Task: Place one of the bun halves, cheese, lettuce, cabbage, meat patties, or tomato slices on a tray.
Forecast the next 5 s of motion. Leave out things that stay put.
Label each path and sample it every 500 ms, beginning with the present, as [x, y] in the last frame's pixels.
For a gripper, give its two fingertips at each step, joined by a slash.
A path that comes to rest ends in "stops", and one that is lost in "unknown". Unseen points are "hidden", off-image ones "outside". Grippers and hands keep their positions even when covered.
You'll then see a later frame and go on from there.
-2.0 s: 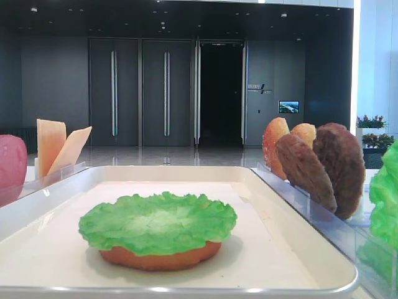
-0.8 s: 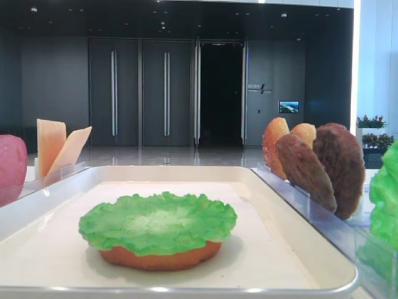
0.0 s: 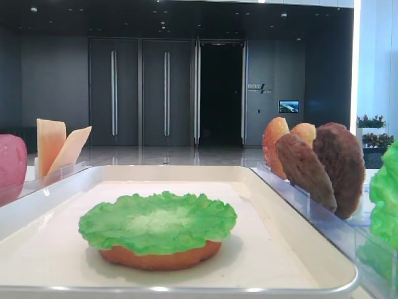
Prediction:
red tomato slice: [5, 172] [5, 172] [5, 172] [5, 172] [5, 172] [5, 172] [5, 172] [5, 172] [5, 172] [16, 154] [31, 129]
black robot gripper: outside outside outside outside outside outside [67, 122]/[0, 122] [62, 146]/[0, 145] [55, 165]/[0, 163] [53, 149]/[9, 147] [52, 116]/[22, 115]

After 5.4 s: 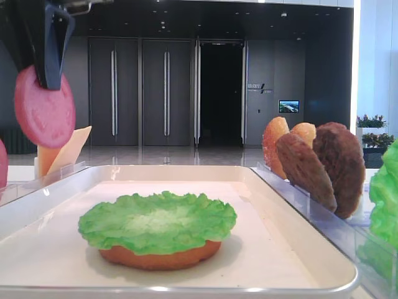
red tomato slice: [45, 106] [105, 76] [156, 108] [171, 167] [171, 188] [163, 203] [159, 213] stops
black robot gripper: [52, 88]/[34, 87] [101, 51]/[83, 62] [145, 82]/[127, 98] [160, 145]/[142, 160] [160, 168]/[141, 183] [169, 159]/[122, 205] [169, 104]/[107, 159] outside outside outside outside

